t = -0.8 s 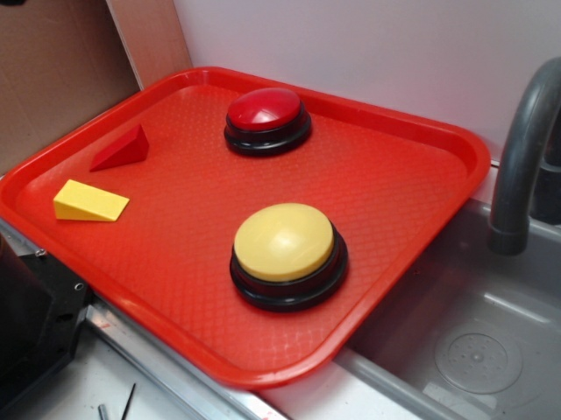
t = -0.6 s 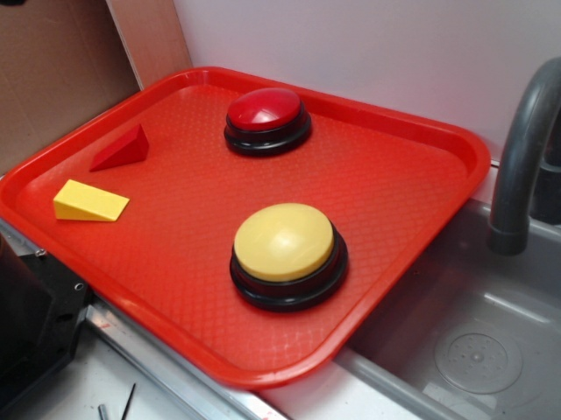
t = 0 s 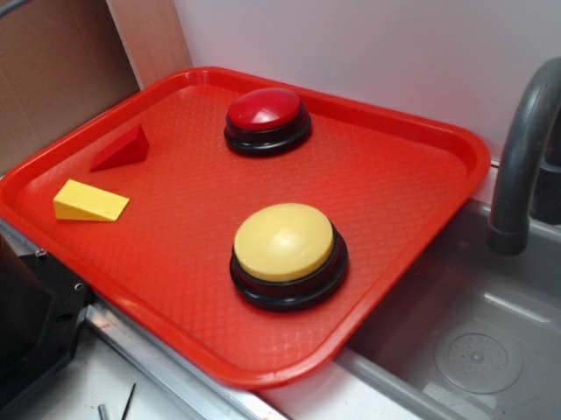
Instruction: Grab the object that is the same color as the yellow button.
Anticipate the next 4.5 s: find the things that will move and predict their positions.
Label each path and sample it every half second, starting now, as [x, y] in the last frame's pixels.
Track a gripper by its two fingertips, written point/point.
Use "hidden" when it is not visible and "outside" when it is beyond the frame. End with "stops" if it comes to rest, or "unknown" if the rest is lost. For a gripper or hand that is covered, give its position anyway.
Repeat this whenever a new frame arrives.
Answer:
yellow wedge block: [88, 202] [88, 202] [88, 202] [88, 202] [88, 202] [88, 202] [88, 202] [73, 159] [58, 115] [43, 72]
robot's right gripper: outside [24, 97]/[17, 135] [67, 128]/[71, 168] [67, 128]/[72, 168] [79, 162]/[79, 206] [84, 181]/[80, 224] [85, 186]/[80, 228] [88, 185]/[86, 217] [80, 167]/[88, 195] [23, 77]/[58, 100]

